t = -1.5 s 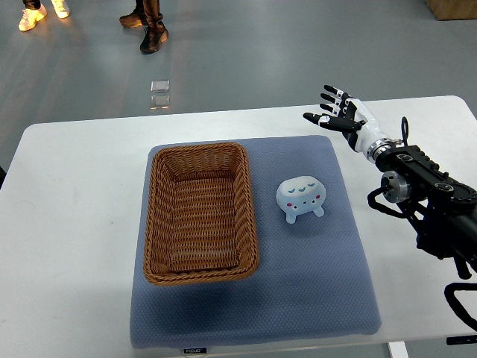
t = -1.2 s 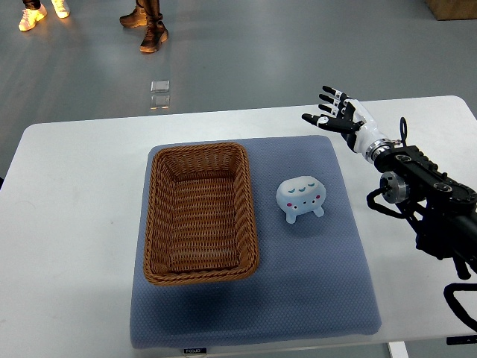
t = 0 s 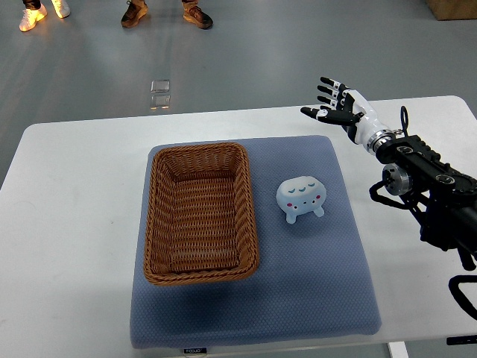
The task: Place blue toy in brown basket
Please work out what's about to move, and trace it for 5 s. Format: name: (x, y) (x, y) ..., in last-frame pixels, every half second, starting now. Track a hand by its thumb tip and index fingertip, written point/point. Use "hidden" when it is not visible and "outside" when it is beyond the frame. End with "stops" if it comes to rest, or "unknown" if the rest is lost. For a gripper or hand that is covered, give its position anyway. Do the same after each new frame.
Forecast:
blue plush toy: (301, 198) (301, 198) (301, 198) (301, 198) (301, 198) (300, 198) (285, 158) (222, 134) (181, 171) (208, 173) (212, 177)
five-fingered robot hand: (301, 110)/(321, 79) (300, 114)/(311, 71) (303, 147)/(276, 96) (312, 198)/(271, 158) (320, 207)/(282, 171) (312, 204)/(286, 183) (295, 161)/(274, 144) (234, 136)/(209, 118) (192, 171)/(161, 154) (216, 176)/(167, 149) (243, 144)/(214, 110)

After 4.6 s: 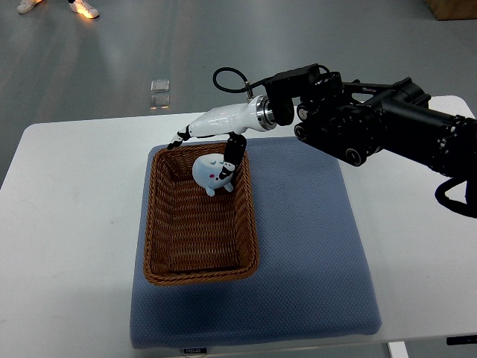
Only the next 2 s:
blue plush toy: (214, 173) (212, 177) (209, 182) stops
five-fingered robot hand: (221, 177)/(168, 148) (249, 135)/(226, 100) (277, 93)/(284, 52) (299, 102)/(317, 68) (301, 114)/(321, 86)

